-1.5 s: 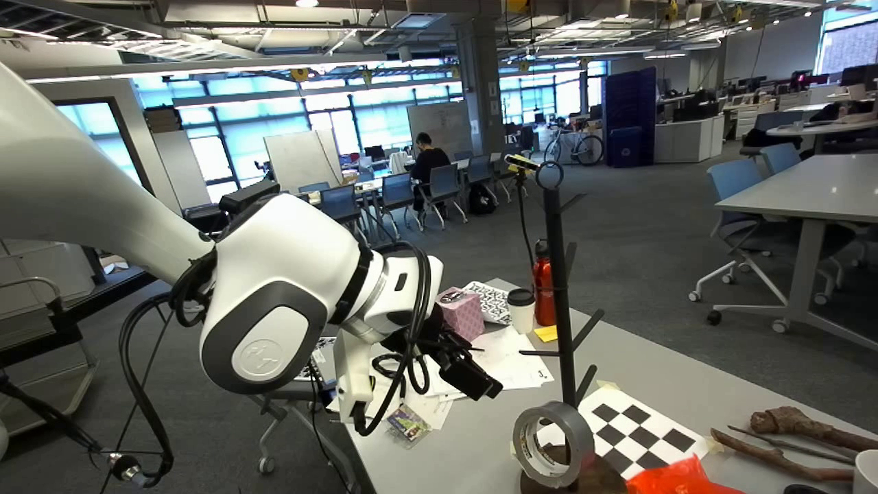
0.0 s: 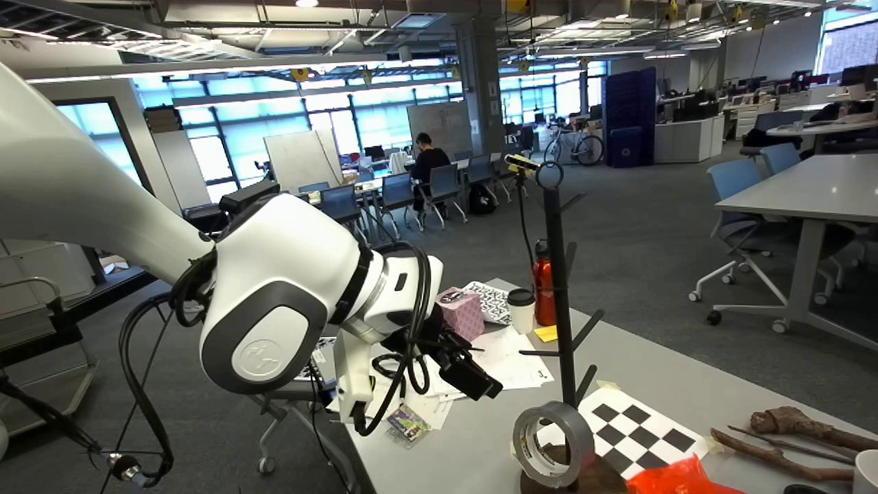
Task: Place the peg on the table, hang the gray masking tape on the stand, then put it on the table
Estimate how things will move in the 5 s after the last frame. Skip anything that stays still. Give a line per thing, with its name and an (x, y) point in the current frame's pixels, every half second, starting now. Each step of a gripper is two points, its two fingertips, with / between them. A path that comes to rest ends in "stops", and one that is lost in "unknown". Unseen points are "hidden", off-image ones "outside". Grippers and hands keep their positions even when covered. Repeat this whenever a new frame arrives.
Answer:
gripper: (495, 388)/(467, 351) (495, 389)/(467, 351) (499, 403)/(471, 362) (489, 426)/(462, 384) (489, 422)/(463, 384) (523, 433)/(493, 393) (532, 439)/(501, 398) (539, 436)/(512, 402) (534, 430)/(526, 419) stops

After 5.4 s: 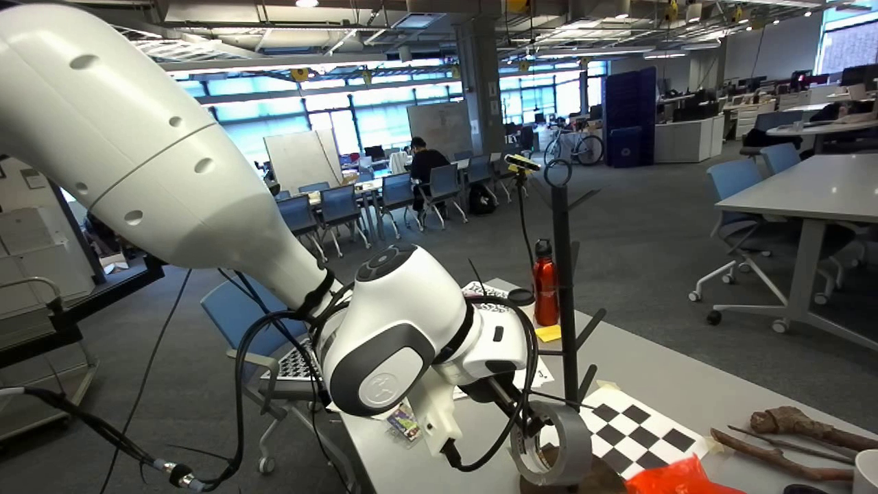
gray tape roll: (550, 443) (541, 445) (539, 434) (534, 434) (515, 450) (502, 461) (493, 446) (486, 426) (484, 411) (488, 416) (480, 427)
gripper: (535, 428)/(527, 419) (525, 429)/(518, 421) (523, 419)/(515, 411) (518, 417)/(511, 408) (499, 435)/(492, 426) (486, 446)/(478, 438) (477, 444)/(470, 437) (461, 418)/(453, 415) (467, 411)/(458, 410) (478, 418)/(468, 417) (488, 417)/(463, 416)

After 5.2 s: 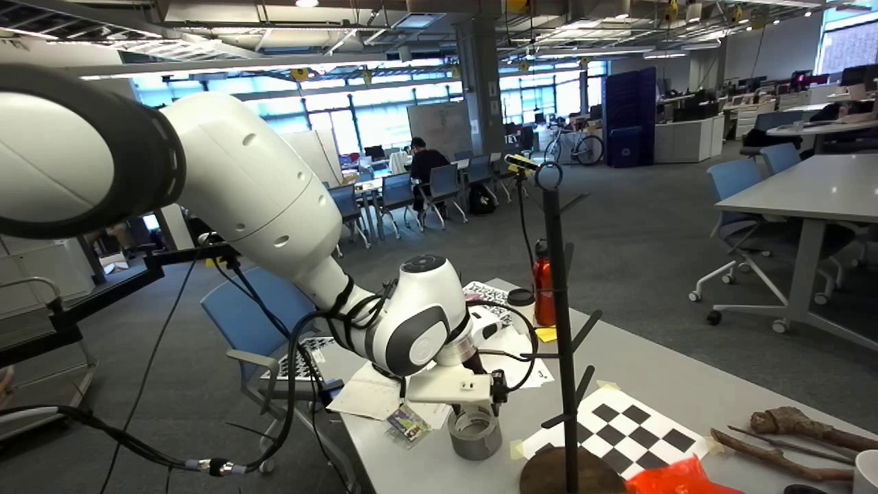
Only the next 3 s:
gripper: (494, 413)/(460, 412) (504, 398)/(462, 395) (498, 372)/(459, 364) (483, 358)/(446, 348) (475, 355)/(438, 346) stops

